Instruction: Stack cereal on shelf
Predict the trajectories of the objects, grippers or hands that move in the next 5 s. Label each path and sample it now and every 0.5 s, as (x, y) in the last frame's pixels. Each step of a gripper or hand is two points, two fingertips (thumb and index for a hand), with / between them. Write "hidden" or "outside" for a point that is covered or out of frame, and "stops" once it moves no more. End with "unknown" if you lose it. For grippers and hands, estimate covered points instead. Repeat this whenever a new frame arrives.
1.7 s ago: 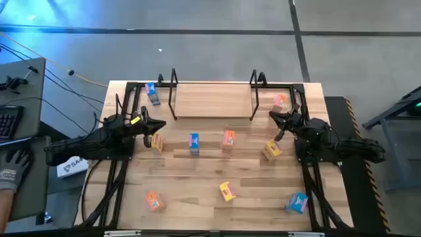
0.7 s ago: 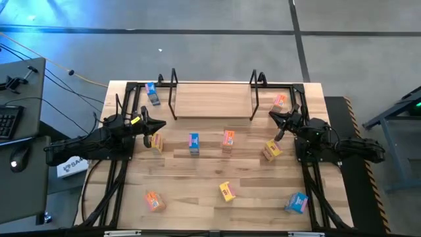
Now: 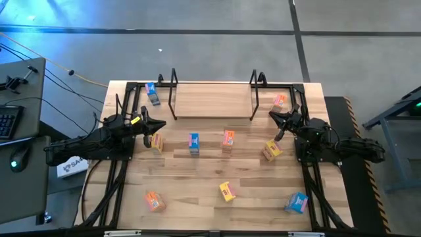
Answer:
robot's left gripper: (166, 123)/(166, 124) (166, 123)/(166, 123) (166, 122)/(166, 123) (166, 122)/(166, 123) (163, 114)/(163, 115) (161, 109)/(161, 110) stops
robot's right gripper: (269, 112)/(269, 112) (269, 112)/(269, 112) (269, 112)/(269, 112) (270, 111)/(270, 111) (275, 105)/(275, 105) (287, 94)/(289, 93) (281, 92)/(291, 92) (277, 94)/(288, 97) (274, 97)/(285, 102) (275, 101)/(282, 104) (274, 92)/(281, 93)

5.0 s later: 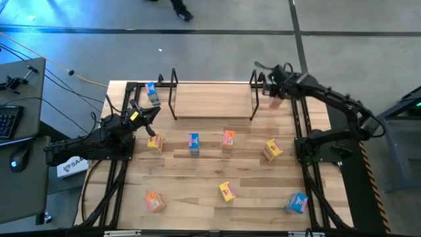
orange cereal box: (276, 98) (257, 81) (237, 65) (236, 74) (236, 81) stops
robot's right gripper: (274, 92)/(281, 93) (261, 55)/(268, 50) (236, 69)/(238, 63) (234, 79)/(235, 73) (234, 84)/(235, 78) (234, 85)/(235, 77) (233, 85)/(234, 78) (230, 84)/(230, 76) (230, 85)/(230, 76) (230, 79)/(231, 69) (238, 87)/(239, 86)

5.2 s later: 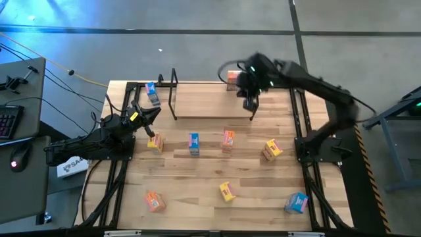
blue cereal box: (153, 93) (153, 93) (153, 93) (153, 93) (153, 93) (153, 93) (153, 93) (152, 91) (152, 85) (151, 79) (155, 48)
robot's left gripper: (161, 108)/(161, 109) (162, 113)/(162, 114) (164, 110)/(164, 110) (165, 95)/(166, 96) (157, 81)/(158, 82) (147, 79)/(153, 80) (145, 85)/(154, 84) (144, 89)/(154, 89) (145, 90)/(154, 91) (146, 81)/(153, 83) (145, 41)/(153, 45)
robot's right gripper: (236, 97)/(236, 97) (237, 115)/(237, 115) (249, 120)/(249, 120) (261, 119)/(261, 119) stops

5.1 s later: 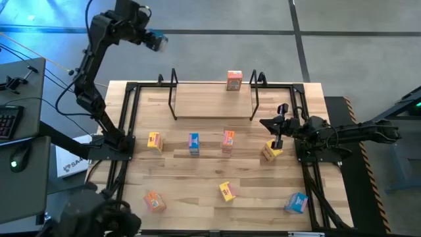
blue cereal box: (156, 40) (194, 55) (205, 71) (212, 83) (216, 82) (215, 84) (216, 84) (216, 84) (216, 81) stops
hand on the left: outside (157, 224)/(147, 212) (179, 223)/(172, 210) (194, 223)/(188, 210) (198, 222)/(192, 208) (196, 221)/(190, 207) outside outside outside outside outside
robot's left gripper: (148, 37)/(156, 41) (186, 49)/(190, 58) (206, 72)/(207, 81) (209, 78)/(210, 86) (213, 76)/(213, 84) (212, 75)/(213, 85) (210, 70)/(212, 79) (210, 91)/(211, 92) (211, 87)/(211, 87) (208, 89)/(208, 89) (205, 80)/(206, 80)

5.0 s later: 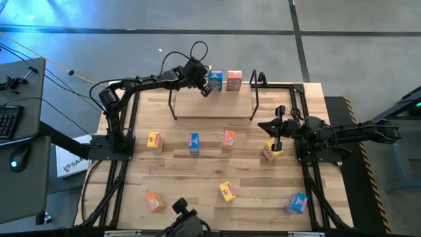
yellow cereal box: (272, 150) (272, 150) (272, 150) (272, 150) (272, 150) (272, 150) (272, 150) (271, 150) (267, 150) (246, 140) (220, 119)
robot's left gripper: (205, 80)/(206, 80) (206, 78)/(207, 78) (203, 78)/(204, 79) (195, 85)/(195, 85) (183, 88)/(183, 89) stops
robot's right gripper: (258, 124)/(258, 124) (258, 124)/(258, 124) (259, 121)/(259, 120) (250, 130)/(254, 121) (267, 148)/(277, 140) (269, 149)/(280, 143) (266, 153)/(276, 147) (267, 149)/(274, 146) (263, 149)/(269, 145) (250, 140)/(255, 136) (218, 118)/(219, 111)

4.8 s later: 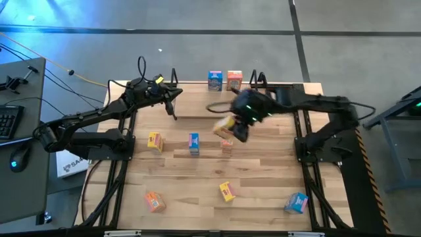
yellow cereal box: (226, 127) (212, 106) (205, 97) (204, 100) stops
robot's left gripper: (183, 90)/(183, 90) (183, 91)/(183, 91) (183, 91)/(183, 91) (183, 92)/(183, 92) (184, 95)/(184, 95) (187, 101)/(187, 101) (195, 102)/(195, 102) (207, 108)/(207, 108) (206, 102)/(206, 102) (205, 103)/(205, 103) (202, 101)/(202, 101)
robot's right gripper: (229, 128)/(231, 121) (210, 104)/(210, 97) (206, 100)/(206, 93) (202, 99)/(203, 90) (213, 97)/(213, 92) (203, 113)/(203, 113) (202, 107)/(202, 107) (218, 107)/(218, 107) (225, 111)/(225, 111) (225, 115)/(225, 115) (225, 116)/(225, 116)

